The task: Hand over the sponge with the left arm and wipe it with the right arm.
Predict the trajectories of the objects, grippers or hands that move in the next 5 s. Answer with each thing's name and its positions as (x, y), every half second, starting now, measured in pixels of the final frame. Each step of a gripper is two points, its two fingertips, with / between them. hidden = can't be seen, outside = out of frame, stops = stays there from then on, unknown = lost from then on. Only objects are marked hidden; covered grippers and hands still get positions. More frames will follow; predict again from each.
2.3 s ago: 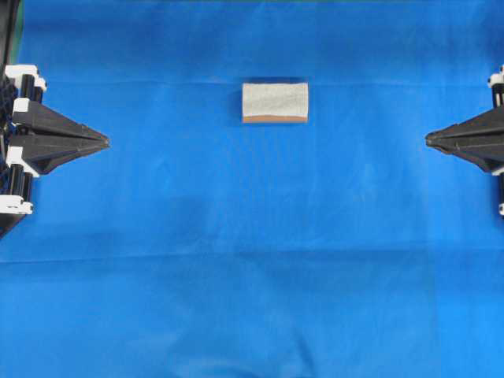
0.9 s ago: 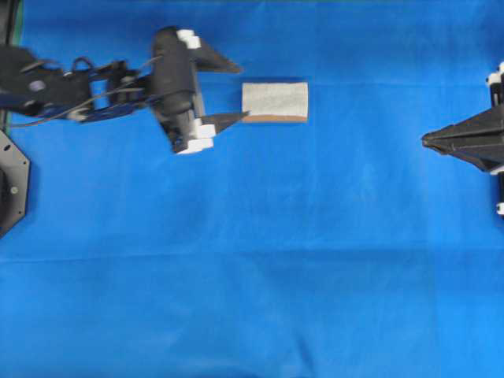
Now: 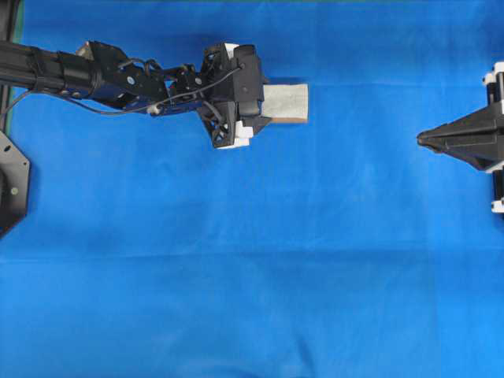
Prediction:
grey and orange sponge: (275, 102) (275, 102) (272, 91) (276, 158) (274, 162) (274, 163) (274, 163) (274, 161) (273, 160) stops
robot's left gripper: (268, 77)/(273, 126) (261, 99)/(262, 114) (265, 88)/(266, 104) (268, 151)/(267, 170) (266, 156)/(265, 173) (266, 156)/(265, 173) (266, 156)/(265, 174) (266, 155)/(265, 172) (266, 155)/(265, 173) (222, 121)/(219, 185) (182, 119)/(176, 186)
robot's right gripper: (427, 148)/(426, 130) (425, 149)/(424, 131) (425, 148)/(424, 130) (419, 143)/(418, 125) (399, 141)/(398, 123) (326, 179)/(324, 113) (281, 188)/(282, 127) (278, 182)/(279, 137) (278, 175)/(278, 144) (286, 173)/(286, 142) (287, 172)/(287, 141)

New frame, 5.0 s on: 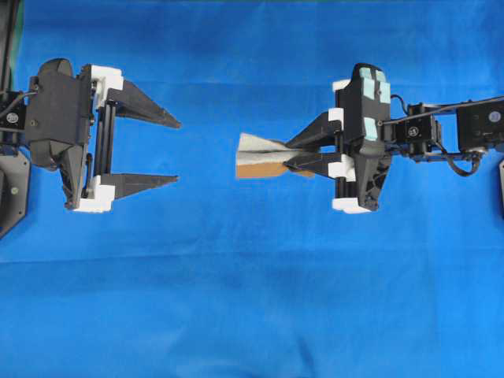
grey and orange sponge: (275, 157) (279, 142) (283, 127) (287, 113) (276, 169) (276, 198) (284, 134) (281, 153) (274, 206) (277, 176) (279, 156)
robot's right gripper: (287, 172)/(288, 141) (283, 194)/(284, 168) (286, 174)/(288, 149) (291, 121)/(297, 97) (287, 212)/(287, 186) (287, 227)/(287, 202) (292, 130)/(297, 106) (290, 166)/(293, 142) (288, 234)/(286, 209) (284, 188)/(286, 163) (286, 162)/(289, 138)

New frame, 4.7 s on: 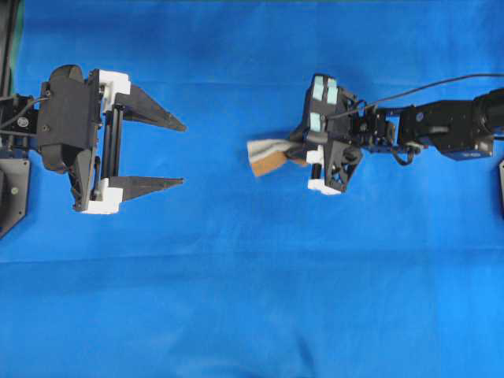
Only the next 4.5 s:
grey and orange sponge: (279, 154) (280, 157) (279, 160) (279, 163) stops
robot's left gripper: (187, 123)/(181, 188) (187, 123)/(182, 188) (187, 123)/(182, 188) (187, 123)/(182, 188) (187, 122)/(182, 188) (188, 122)/(183, 187) (128, 98)/(122, 171) (73, 101)/(65, 173) (64, 122)/(56, 187) (67, 127)/(60, 189)
robot's right gripper: (286, 161)/(289, 137) (285, 166)/(288, 143) (283, 182)/(288, 142) (280, 187)/(285, 138) (296, 168)/(299, 108) (302, 167)/(305, 106) (359, 161)/(361, 95) (457, 161)/(457, 92) (450, 178)/(449, 120) (447, 180)/(446, 122)

